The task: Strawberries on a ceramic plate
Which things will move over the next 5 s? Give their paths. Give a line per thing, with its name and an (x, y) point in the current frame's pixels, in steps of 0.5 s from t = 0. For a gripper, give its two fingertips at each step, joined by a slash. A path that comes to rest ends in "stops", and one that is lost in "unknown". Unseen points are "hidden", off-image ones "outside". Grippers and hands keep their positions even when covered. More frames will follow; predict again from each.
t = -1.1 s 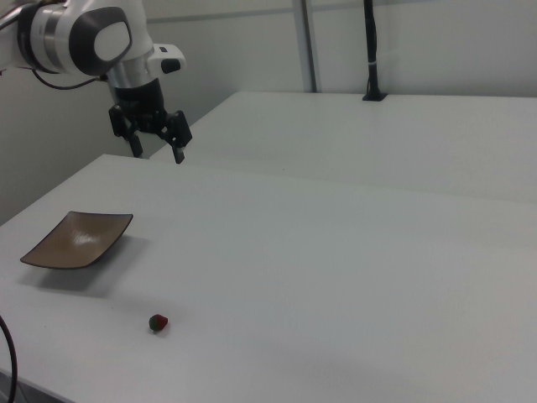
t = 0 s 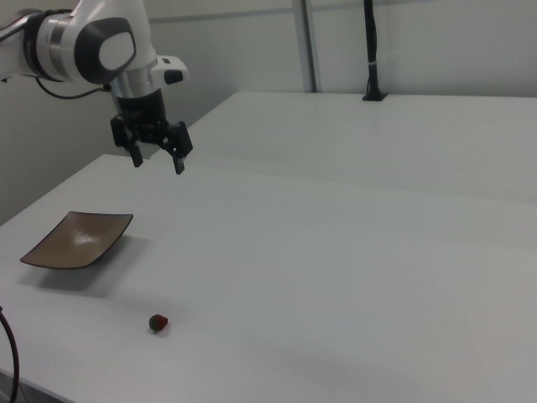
small red strawberry: (159, 322) (159, 322) (159, 322) (159, 322) (159, 322) (159, 322) (159, 322) (159, 322) (158, 298) (157, 271) (139, 242)
gripper: (180, 171)/(142, 165) (163, 204)/(124, 196) (143, 245)/(103, 240) (149, 284)/(109, 280) (160, 302)/(123, 297) (171, 308)/(136, 303) (173, 318)/(140, 313) (169, 325)/(148, 322) (165, 324)/(152, 323) (164, 278)/(151, 277) (173, 222)/(160, 221)

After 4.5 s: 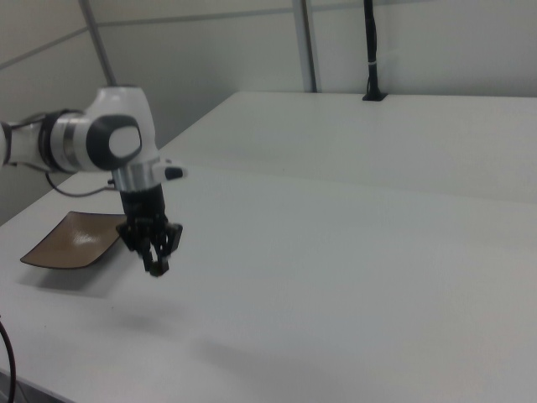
small red strawberry: (157, 269) (138, 239) (118, 210) (103, 194) (97, 210) (92, 227) (88, 240) stops
gripper: (165, 274)/(152, 272) (172, 219)/(159, 218) (134, 191)/(121, 189) (106, 196)/(96, 193) (95, 220)/(85, 216) (89, 242)/(80, 238) (96, 244)/(74, 235) (96, 229)/(68, 218) (112, 192)/(84, 182) (137, 171)/(108, 162) (186, 168)/(148, 163)

